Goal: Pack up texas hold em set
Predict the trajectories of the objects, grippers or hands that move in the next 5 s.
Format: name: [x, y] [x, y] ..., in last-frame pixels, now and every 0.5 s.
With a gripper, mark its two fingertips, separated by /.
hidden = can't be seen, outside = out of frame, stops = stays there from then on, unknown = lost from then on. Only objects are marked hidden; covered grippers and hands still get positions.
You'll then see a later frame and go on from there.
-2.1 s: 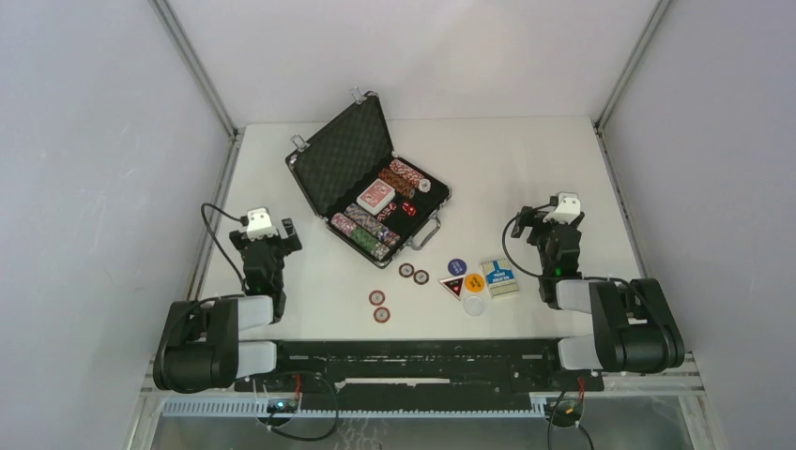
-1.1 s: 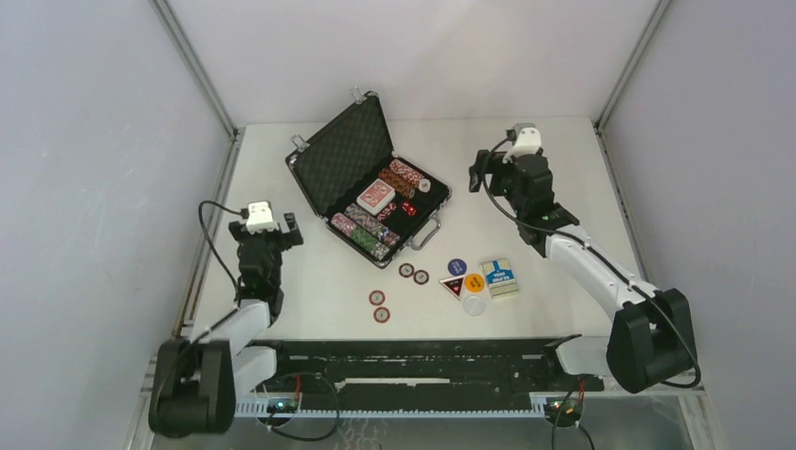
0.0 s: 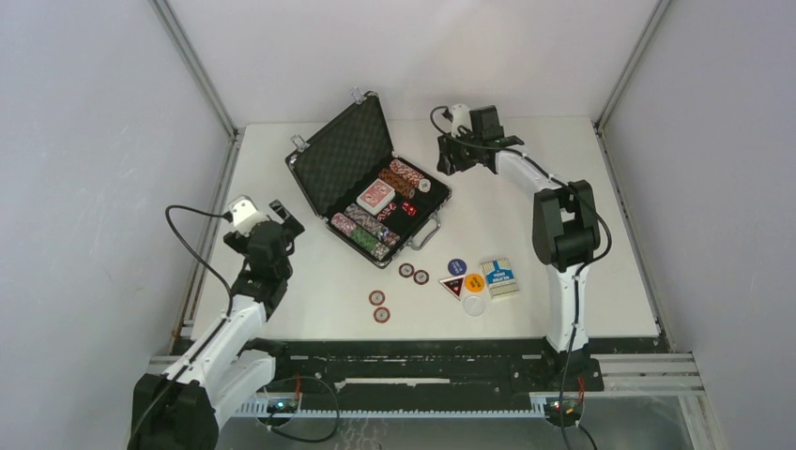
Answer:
white-faced poker chip: [424, 185] [424, 185] [424, 185] [424, 185] [424, 185] [430, 194] [435, 202] [433, 208] [432, 213] [428, 217] [420, 217]
robot's left gripper: [255, 234]/[284, 213] [254, 235]/[283, 214] [257, 233]/[285, 214] [260, 233]/[288, 215] [263, 233]/[291, 214] [279, 235]/[305, 218] [284, 200]/[308, 184] [291, 193]/[315, 178] [291, 182]/[315, 169] [294, 171]/[317, 158] [296, 160]/[320, 147]
robot's right gripper: [437, 168]/[450, 162] [430, 171]/[436, 168] [438, 181]/[445, 178] [442, 186]/[442, 186] [444, 185]/[444, 185] [453, 197]/[453, 197] [455, 207]/[455, 207] [454, 214]/[454, 214] [450, 222]/[450, 222] [443, 227]/[443, 227] [433, 230]/[433, 230]

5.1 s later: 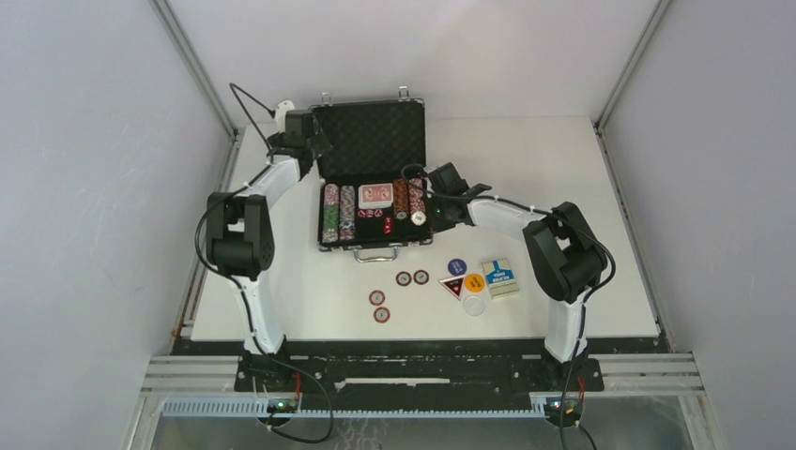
robot's left gripper: [295, 157]/[319, 144] [292, 160]/[318, 145] [295, 145]/[323, 129] [295, 168]/[324, 152] [289, 209]/[318, 195] [279, 228]/[308, 213] [278, 231]/[307, 216] [277, 230]/[306, 214] [289, 240]/[314, 221] [297, 243]/[323, 226] [297, 243]/[324, 228]
robot's right gripper: [429, 230]/[429, 230] [423, 232]/[428, 230] [414, 237]/[424, 233] [412, 231]/[412, 231] [417, 236]/[417, 236] [415, 227]/[415, 227] [415, 222]/[415, 222] [410, 226]/[410, 226] [388, 254]/[400, 246] [401, 240]/[420, 236] [426, 235]/[446, 233]

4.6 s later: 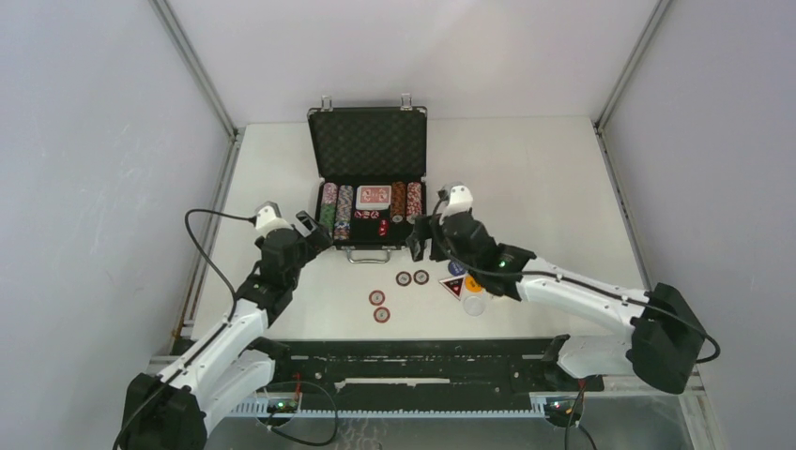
robot's left gripper: [298, 242]/[325, 226] [297, 244]/[324, 230] [303, 251]/[332, 240] [306, 253]/[335, 242] stops
robot's right gripper: [407, 241]/[435, 235] [426, 244]/[444, 242] [417, 277]/[435, 270] [417, 282]/[435, 274] [414, 281]/[433, 273] [413, 277]/[428, 271] [414, 276]/[427, 271] [416, 277]/[428, 272] [415, 279]/[427, 273] [392, 271]/[406, 264] [394, 278]/[407, 270]

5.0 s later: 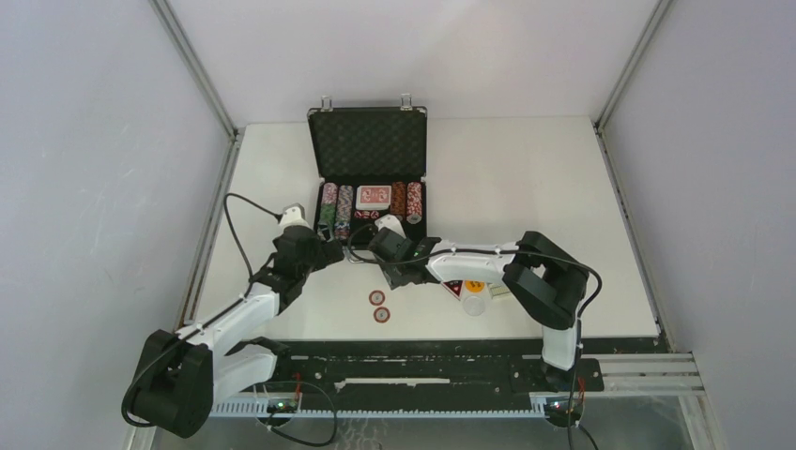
robot's right gripper: [394, 278]/[407, 270] [392, 280]/[412, 268] [380, 287]/[399, 274] [366, 304]/[383, 290] [370, 311]/[388, 296] [373, 317]/[391, 302] [375, 319]/[391, 305] stops

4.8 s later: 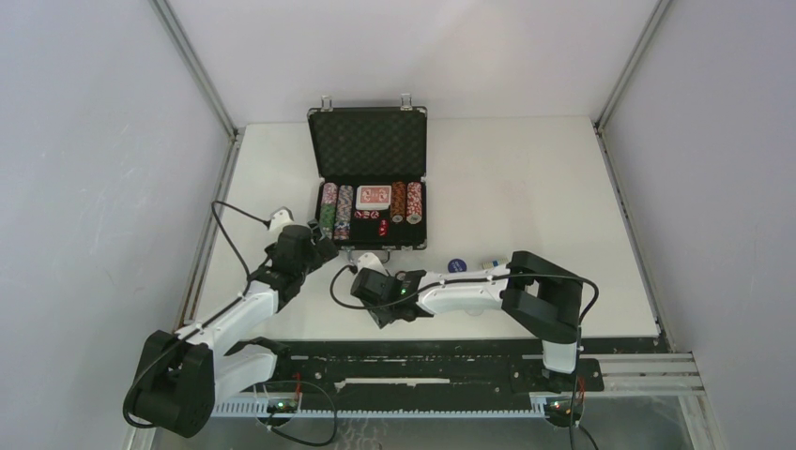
robot's right gripper: [379, 315]/[390, 306] [380, 314]/[388, 307] [375, 316]/[389, 304] [368, 321]/[385, 307] [372, 322]/[384, 311] [373, 320]/[383, 312] [373, 313]/[385, 304] [358, 322]/[374, 308] [361, 331]/[377, 315] [367, 319]/[383, 306] [370, 316]/[385, 304]

